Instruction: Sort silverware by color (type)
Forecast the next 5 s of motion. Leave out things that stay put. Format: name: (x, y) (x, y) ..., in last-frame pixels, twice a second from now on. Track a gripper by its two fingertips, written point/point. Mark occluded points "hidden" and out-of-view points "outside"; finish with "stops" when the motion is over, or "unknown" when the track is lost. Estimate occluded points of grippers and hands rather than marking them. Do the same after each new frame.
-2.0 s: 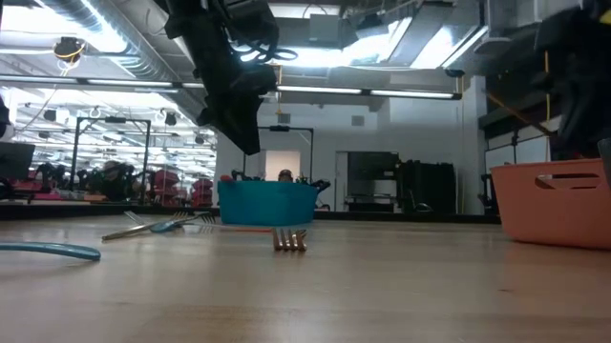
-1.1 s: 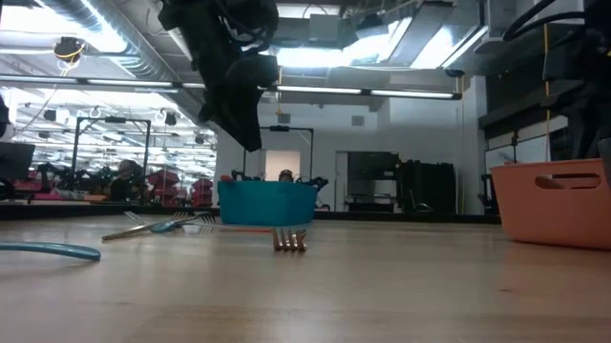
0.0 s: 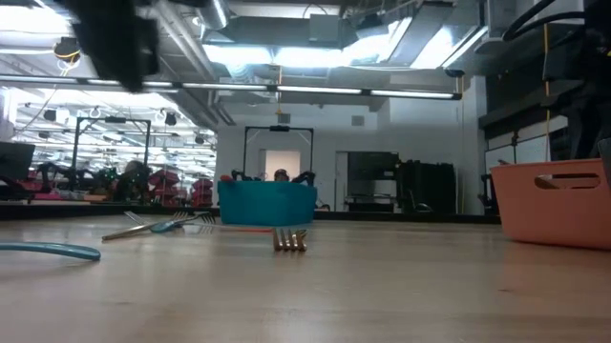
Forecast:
silver fork with blue handle: (21, 249) (21, 249) (21, 249) (21, 249) (21, 249) (142, 201) (294, 142) (370, 84) (380, 56) stops
robot's left gripper: (135, 90)/(131, 75) outside outside outside outside outside (250, 188)/(250, 188) (388, 83)/(389, 83) (385, 46)/(386, 46) stops
robot's right gripper: (591, 179)/(578, 176) (591, 179)/(578, 176) (591, 179)/(578, 176) (590, 178)/(578, 176) (591, 178)/(578, 176) (595, 169)/(581, 168) (533, 45)/(522, 55) outside outside (384, 28)/(388, 35) (373, 21)/(377, 28)

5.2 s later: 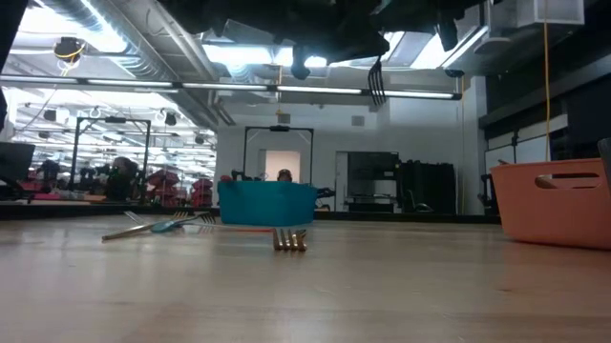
robot's left gripper: (386, 47)/(386, 47) (388, 48)/(390, 46) (381, 74)/(389, 69) (379, 82)/(387, 78) (379, 82)/(387, 78) (379, 83)/(387, 79) (379, 83)/(387, 79) (379, 84)/(387, 80) (378, 85)/(386, 81) (345, 74)/(352, 70) (272, 72)/(276, 68)
robot's right gripper: (375, 23)/(376, 24) (375, 21)/(375, 21) (414, 9)/(414, 9) outside outside outside outside outside outside outside outside

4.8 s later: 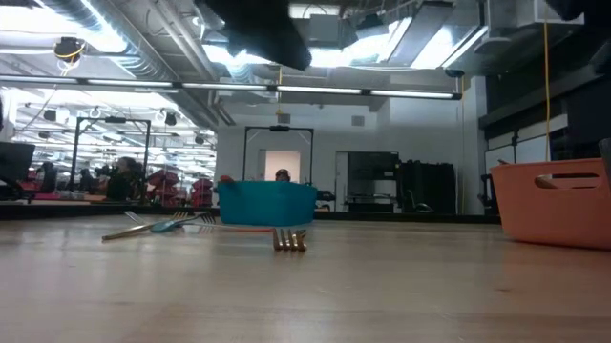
gold fork with pink handle: (292, 238) (292, 238) (292, 238) (292, 238) (292, 238) (292, 238) (304, 238) (323, 237) (342, 236) (358, 222) (401, 129)
robot's left gripper: (306, 66)/(311, 62) (242, 78)/(245, 74) (242, 78)/(244, 73) (214, 96)/(215, 93) (182, 108)/(183, 108) stops
robot's right gripper: outside outside (369, 51)/(375, 60) (310, 129)/(320, 135) (292, 208)/(304, 212) (283, 212)/(295, 217) (281, 236)/(293, 241) (303, 247)/(314, 250) (333, 247)/(333, 247) (339, 237)/(339, 237) (385, 140)/(385, 140)

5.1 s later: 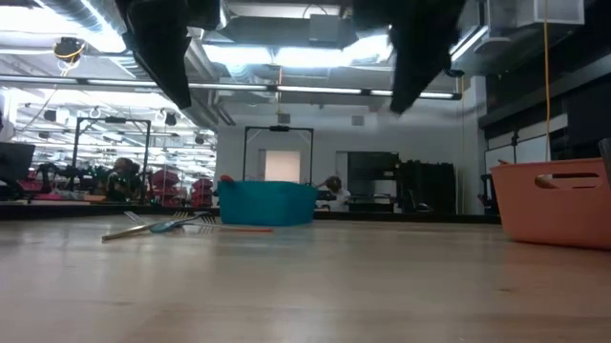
gold fork with pink handle: (411, 107) (480, 36) (540, 92) (544, 127) (546, 156) (556, 171) (563, 183) stops
robot's left gripper: (186, 107)/(188, 106) (188, 106)/(190, 105) (191, 106)/(193, 104) (192, 105)/(194, 104) (193, 105)/(195, 104) (197, 103)/(199, 102) (199, 103)/(202, 101) (198, 104)/(203, 101) (197, 149)/(204, 149) (186, 196)/(193, 199) (187, 214)/(194, 218)
robot's right gripper: (396, 114)/(396, 114) (472, 43)/(472, 43) (539, 97)/(539, 97) (550, 139)/(550, 139) (556, 164)/(556, 164) (548, 164)/(545, 164) stops

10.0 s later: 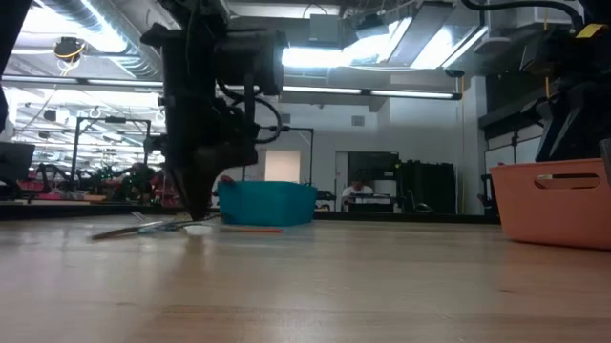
silver fork with blue handle: (178, 224) (175, 224) (175, 224) (186, 223) (198, 223) (210, 222) (273, 170) (335, 117) (356, 84) (377, 51) (383, 38)
fork with tan handle: (141, 228) (132, 228) (132, 228) (129, 227) (125, 226) stops
robot's left gripper: (196, 217)/(197, 217) (210, 210)/(211, 210) (204, 209)/(208, 211) (205, 217)/(212, 220) (203, 223)/(209, 226) (207, 222)/(207, 223) (255, 187)/(255, 187) (350, 118)/(350, 117) (386, 64)/(386, 63) (398, 25)/(399, 24) (403, 7)/(403, 6)
robot's right gripper: (552, 163)/(541, 165) (552, 163)/(541, 165) (552, 163)/(541, 165) (552, 163)/(541, 165) (552, 163)/(541, 165) (552, 162)/(540, 164) (526, 122)/(516, 128) (457, 15)/(446, 24) (422, 67)/(415, 70) (402, 13)/(400, 22) outside/(400, 2)

